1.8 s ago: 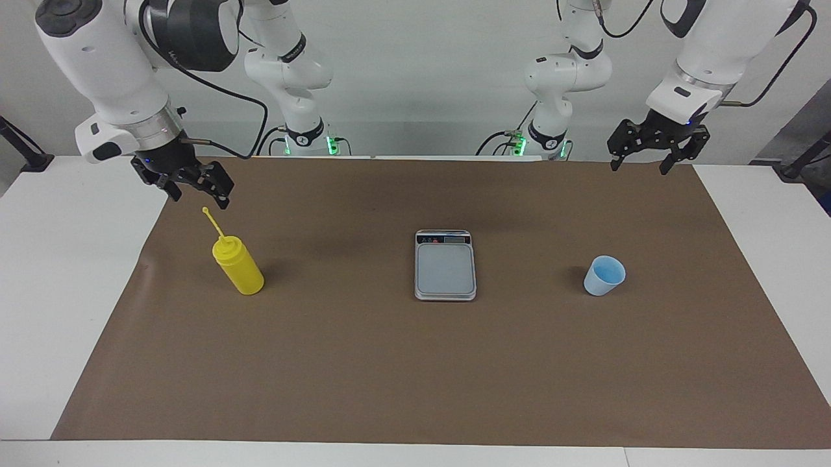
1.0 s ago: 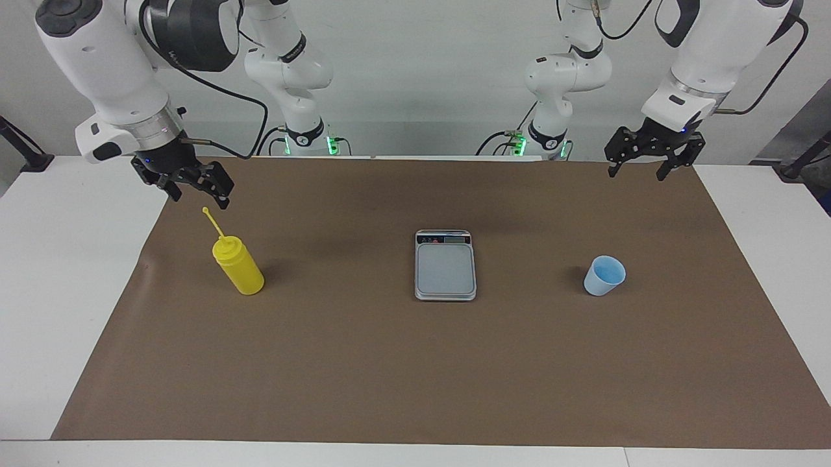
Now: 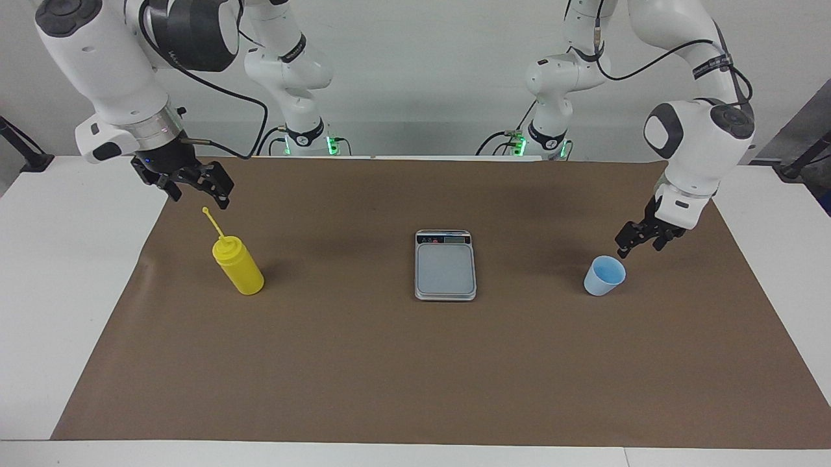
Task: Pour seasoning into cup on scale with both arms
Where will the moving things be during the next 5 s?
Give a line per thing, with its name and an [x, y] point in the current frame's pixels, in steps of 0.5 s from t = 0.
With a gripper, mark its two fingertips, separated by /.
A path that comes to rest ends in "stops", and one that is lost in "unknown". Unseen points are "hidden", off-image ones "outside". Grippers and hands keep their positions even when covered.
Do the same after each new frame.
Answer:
blue plastic cup: [604, 276] [604, 276] [604, 276] [607, 273] [588, 263] [513, 255] [450, 257] [447, 263] stops
robot's left gripper: [627, 253]/[660, 246] [614, 265]/[643, 254] [604, 276]/[627, 267] [616, 273]/[617, 273] [615, 263]/[616, 262] [526, 257]/[527, 257] [459, 259]/[460, 259] [461, 267]/[462, 266] [460, 269]/[461, 269] [458, 269]/[460, 268] [458, 273]/[485, 265]

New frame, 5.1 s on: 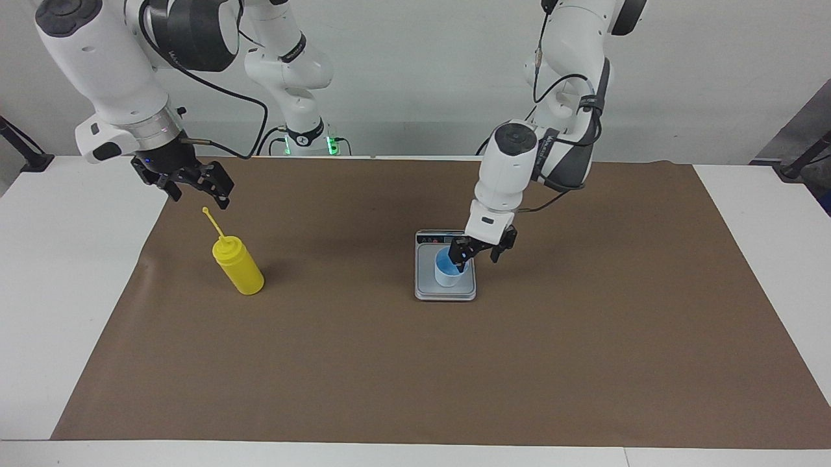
robot's left gripper: [463, 273]/[493, 264] [537, 254]/[574, 245] [599, 224]/[641, 223] [612, 191]/[657, 191] [625, 177]/[670, 177] stops

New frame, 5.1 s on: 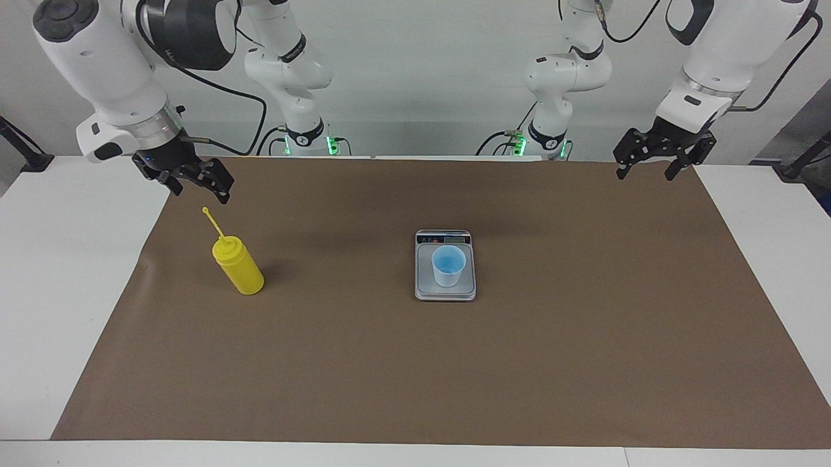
yellow squeeze bottle: [238, 263] [238, 263] [238, 263] [238, 263] [238, 263] [238, 263] [238, 261] [240, 265] [272, 269] [328, 275] [354, 286]
robot's right gripper: [178, 190]/[222, 198] [152, 195]/[190, 211] [149, 244]/[174, 267] [190, 270]/[204, 298] [211, 260]/[218, 291] [227, 251]/[229, 283] [238, 246]/[238, 275] [235, 257]/[231, 280] [272, 257]/[271, 277] [334, 262]/[335, 282] [353, 269]/[361, 286]

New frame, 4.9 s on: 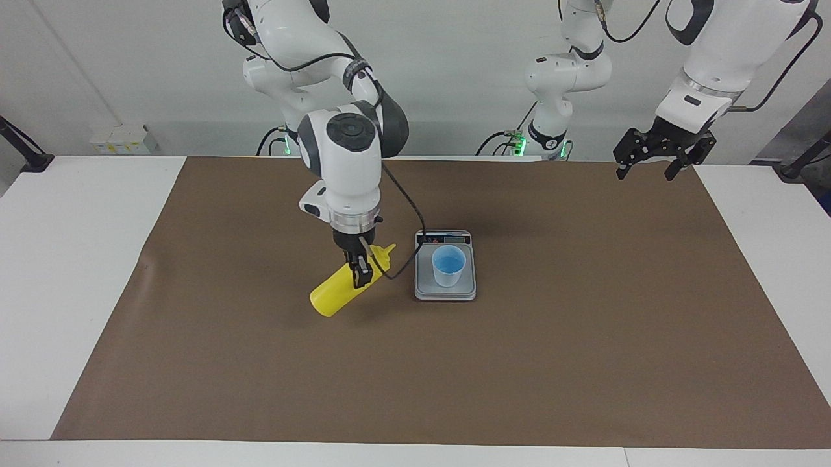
yellow squeeze bottle: [349, 284] [379, 296] [402, 291] [405, 299] [394, 298] [402, 297] [402, 299] [363, 303] [321, 299] [280, 293] [263, 277]
robot's right gripper: [351, 268]/[358, 286] [381, 281]/[391, 298] [405, 276]/[417, 292] [407, 287]/[419, 301] [395, 282]/[411, 295] [405, 283]/[421, 295] [402, 287]/[420, 298] [368, 290]/[381, 304] [320, 286]/[319, 304] [284, 280]/[279, 300] [266, 265]/[259, 286]

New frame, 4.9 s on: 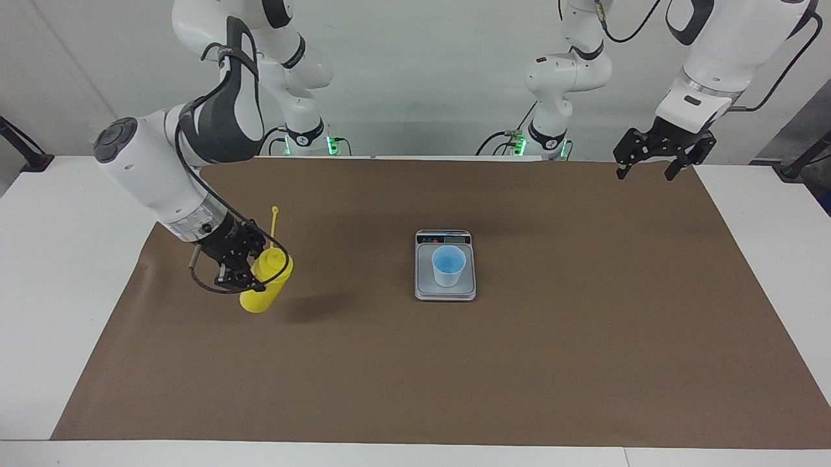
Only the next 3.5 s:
yellow squeeze bottle: [266, 279] [248, 267] [245, 262] stops
robot's right gripper: [268, 267]/[261, 288] [251, 258]/[244, 278] [242, 254]/[236, 273] [245, 246]/[238, 267] [224, 235]/[213, 266] [219, 217]/[229, 241] [222, 205]/[254, 218] [216, 184]/[259, 191]

